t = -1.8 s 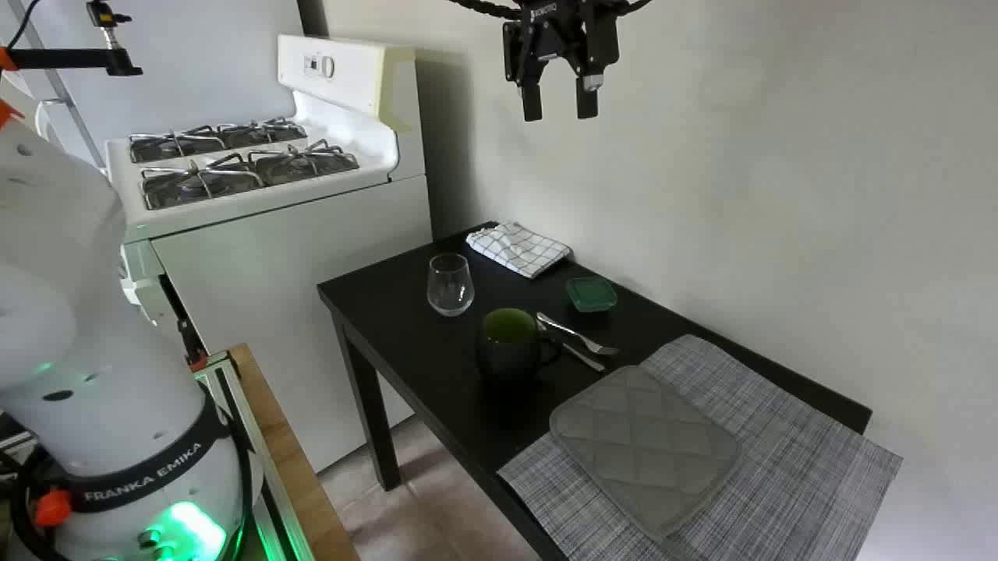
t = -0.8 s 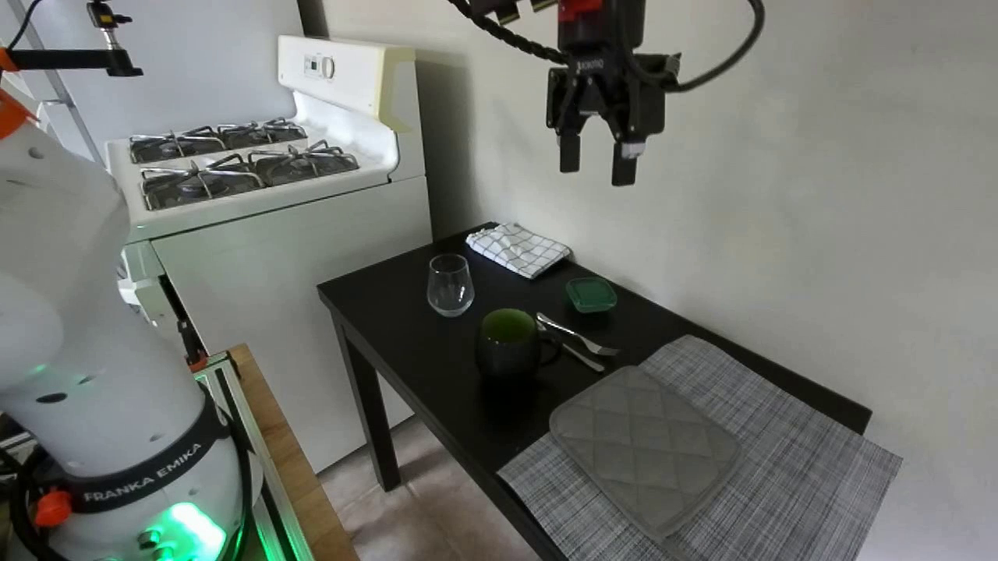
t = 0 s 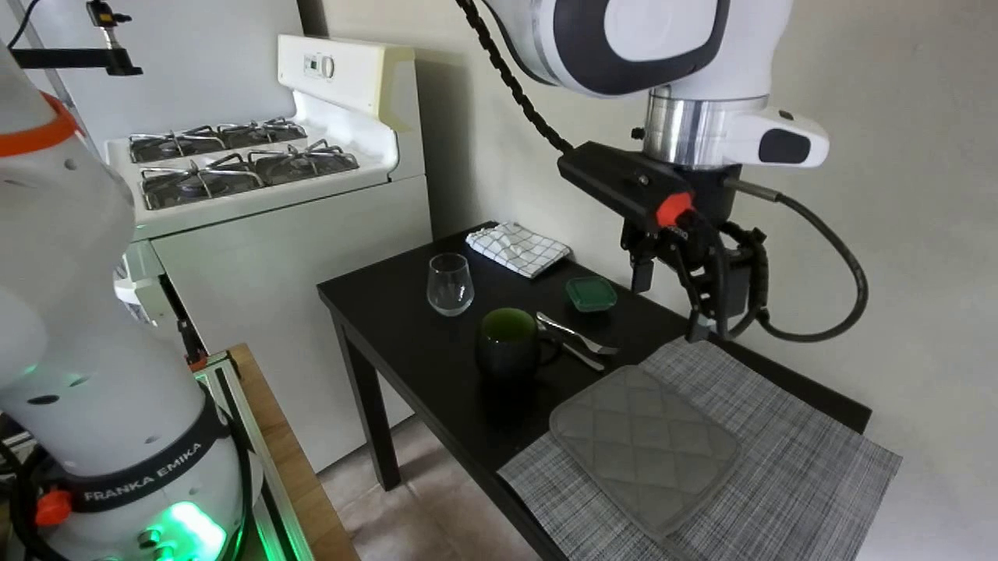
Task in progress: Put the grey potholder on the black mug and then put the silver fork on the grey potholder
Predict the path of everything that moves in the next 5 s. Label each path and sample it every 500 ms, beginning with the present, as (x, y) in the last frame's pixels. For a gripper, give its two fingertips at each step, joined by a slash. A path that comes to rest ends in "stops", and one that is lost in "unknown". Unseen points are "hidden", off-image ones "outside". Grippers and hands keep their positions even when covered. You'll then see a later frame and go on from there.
grey quilted potholder: (646, 447) (646, 447) (646, 447) (646, 447) (646, 447) (645, 446) (644, 444) (644, 440) (644, 420) (641, 370) (635, 330)
gripper: (696, 339)/(643, 294) (692, 347)/(641, 301) (708, 401)/(647, 345) (722, 457)/(656, 400) (732, 489)/(669, 432) (727, 502)/(670, 445) (717, 497)/(686, 466) (709, 484)/(705, 480) (708, 452)/(704, 448) (707, 366)/(703, 363) (705, 318)/(700, 315)

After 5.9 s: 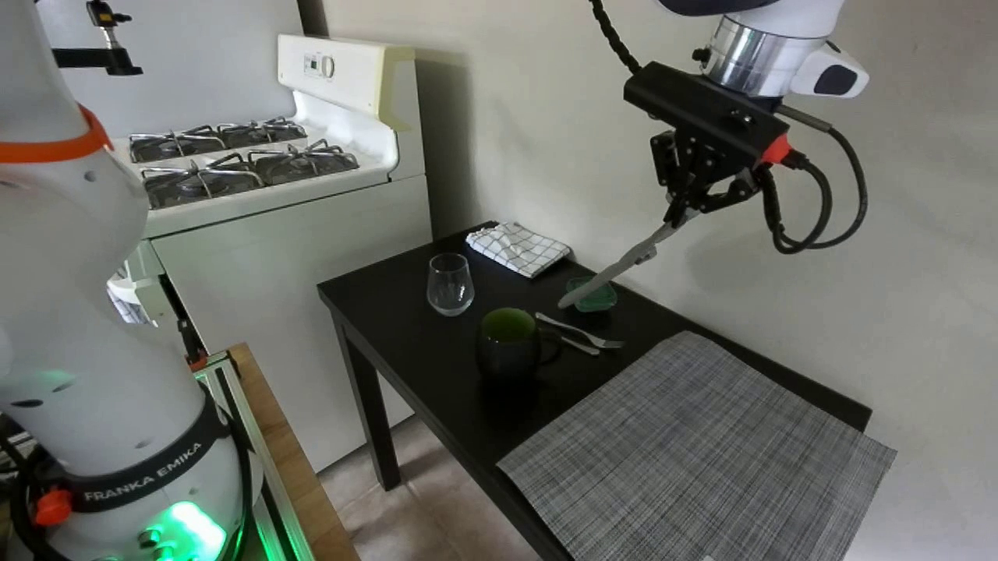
grey quilted potholder: (625, 262) (553, 250) (510, 288) (511, 317) (511, 321) (510, 326) stops
gripper: (678, 227)/(674, 225) (605, 221)/(602, 218) (565, 268)/(562, 265) (573, 320)/(571, 316) (584, 349)/(581, 345) (576, 347)/(573, 343) (586, 361)/(565, 334) (644, 362)/(598, 315) (689, 335)/(638, 295) (686, 337)/(641, 298) (654, 347)/(617, 309)

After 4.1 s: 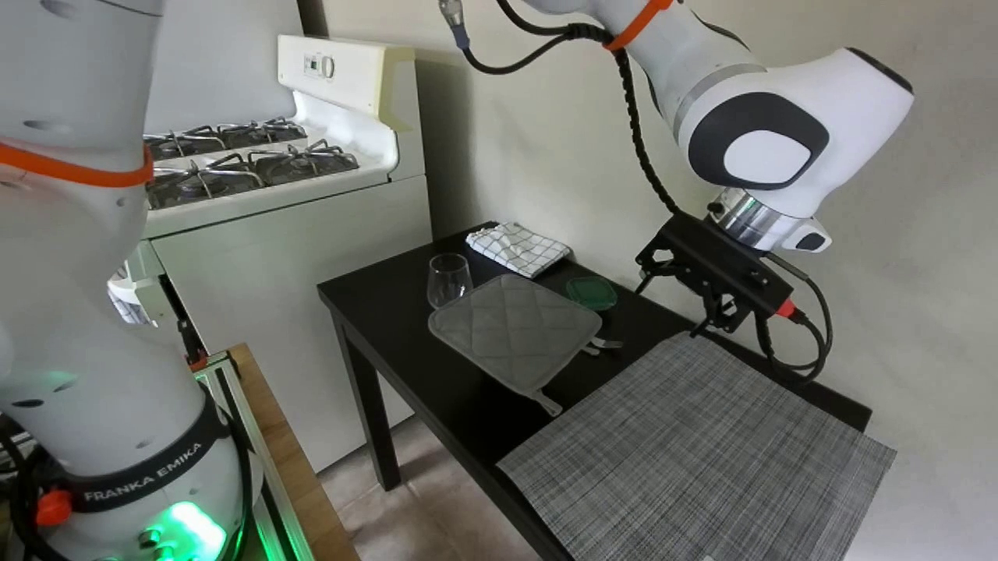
silver fork: (580, 332) (580, 332) (580, 332) (580, 332) (580, 332) (581, 332) (594, 339) (608, 346) (619, 353) stops
gripper: (692, 335)/(642, 295) (678, 337)/(636, 299) (649, 352)/(613, 313) (640, 352)/(611, 318) (638, 351)/(607, 314) (622, 347)/(610, 331) (619, 347)/(619, 346) (630, 345)/(629, 344) (671, 366)/(670, 366) (696, 396)/(678, 369) (675, 384)/(655, 336)

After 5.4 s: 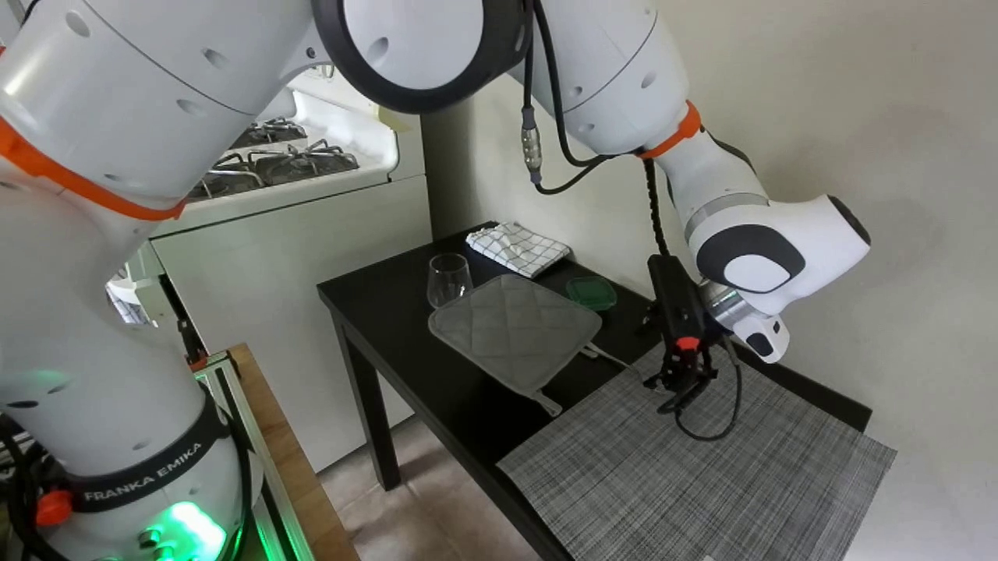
silver fork: (621, 362) (615, 359) (613, 362) (615, 362) (634, 347) (649, 318) (613, 290) (565, 283) (544, 301) (523, 318) (508, 328)
grey woven placemat: (703, 475) (692, 465) (686, 460) stops
silver knife: (563, 341) (563, 341) (552, 348) (544, 352) stops
gripper: (649, 387)/(639, 340) (632, 383)/(629, 357) (631, 376)/(629, 363) (634, 372)/(633, 368) (657, 354)/(657, 351) (684, 325)/(684, 321) (650, 285)/(648, 281) (582, 283)/(580, 280) (552, 310)/(549, 308) (539, 316)/(535, 313) (528, 316)/(525, 314)

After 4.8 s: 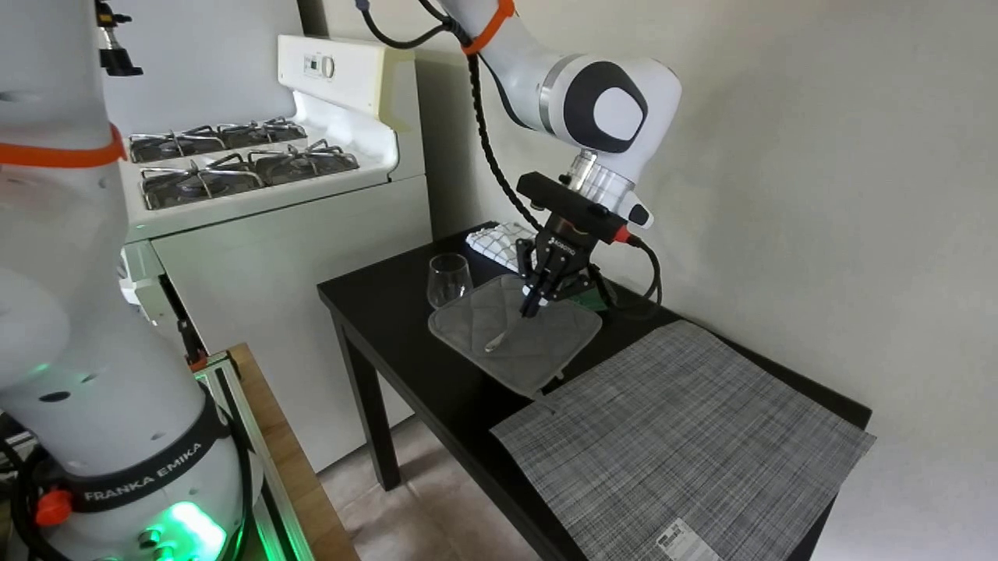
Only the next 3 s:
gripper: (531, 317)/(527, 314) (525, 315)/(522, 313) (528, 318)/(511, 307) (552, 309)/(508, 282) (580, 275)/(528, 257) (578, 267)/(527, 254) (578, 208)/(527, 201)

